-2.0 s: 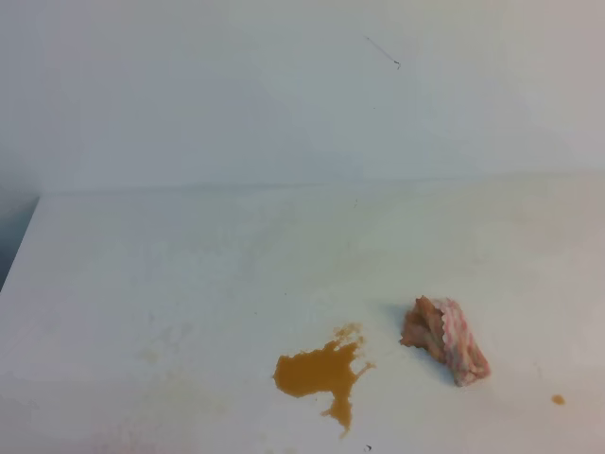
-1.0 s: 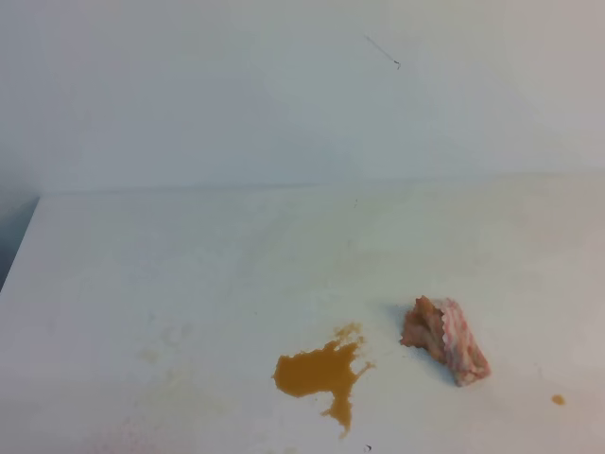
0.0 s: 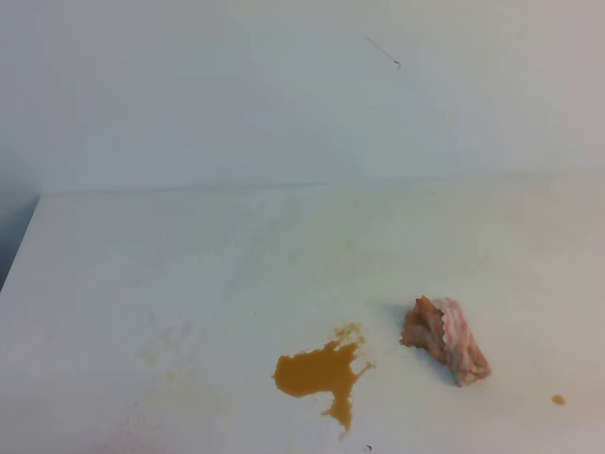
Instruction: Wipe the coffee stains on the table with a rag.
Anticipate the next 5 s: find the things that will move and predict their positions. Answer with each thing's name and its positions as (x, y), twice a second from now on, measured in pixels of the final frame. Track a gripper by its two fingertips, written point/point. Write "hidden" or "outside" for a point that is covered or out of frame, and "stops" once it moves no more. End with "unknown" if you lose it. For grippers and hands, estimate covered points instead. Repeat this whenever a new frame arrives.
pink stained rag: (445, 340) (445, 340) (445, 340) (445, 340) (445, 340) (445, 340) (445, 340) (444, 340) (441, 342) (324, 303) (266, 388)
black robot gripper: outside outside outside outside outside (513, 290)/(511, 278) (455, 299)/(449, 287) (422, 315)/(413, 303) (428, 342)/(418, 329) (332, 305)/(325, 294) (273, 391)/(265, 379)

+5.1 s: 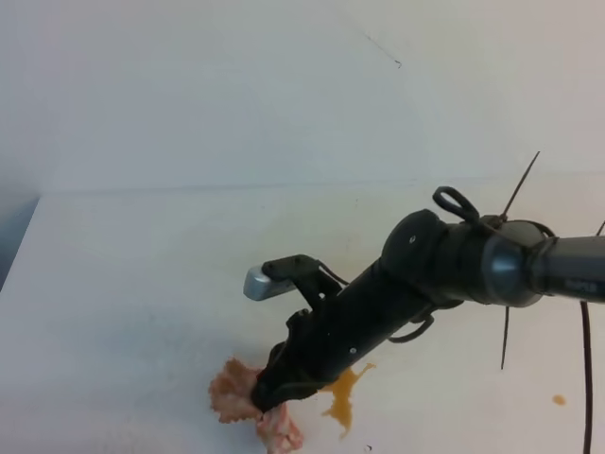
pink stained rag: (254, 405) (282, 392) (332, 365) (360, 341) (343, 342) (310, 412) (361, 415) (405, 341) (356, 317) (354, 309) (395, 298)
black robot gripper: (261, 408)/(253, 396) (288, 392)/(278, 378) (339, 363)/(326, 346) (368, 340)/(360, 324) (350, 342)/(344, 331) (320, 412)/(311, 401) (374, 417)/(366, 406) (417, 344)/(411, 333) (366, 323)/(361, 312) (361, 315)/(357, 304) (399, 306)/(394, 296)

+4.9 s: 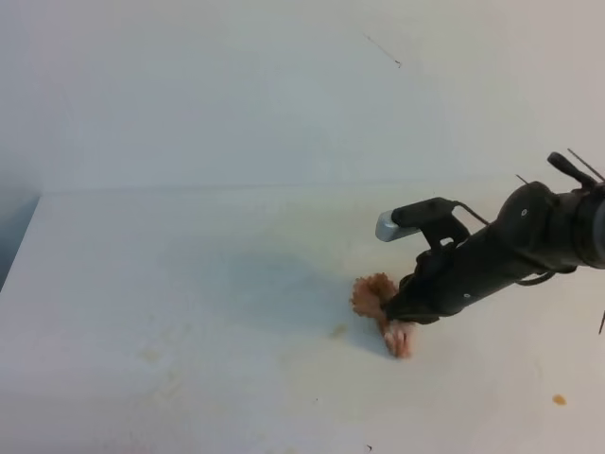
pink stained rag: (384, 312) (428, 241) (438, 224) (425, 283) (421, 307) stops
black robot gripper: (389, 318)/(386, 307) (433, 262)/(424, 245) (477, 192)/(468, 166) (537, 97)/(530, 74) outside (563, 72)/(558, 49) outside outside outside outside outside

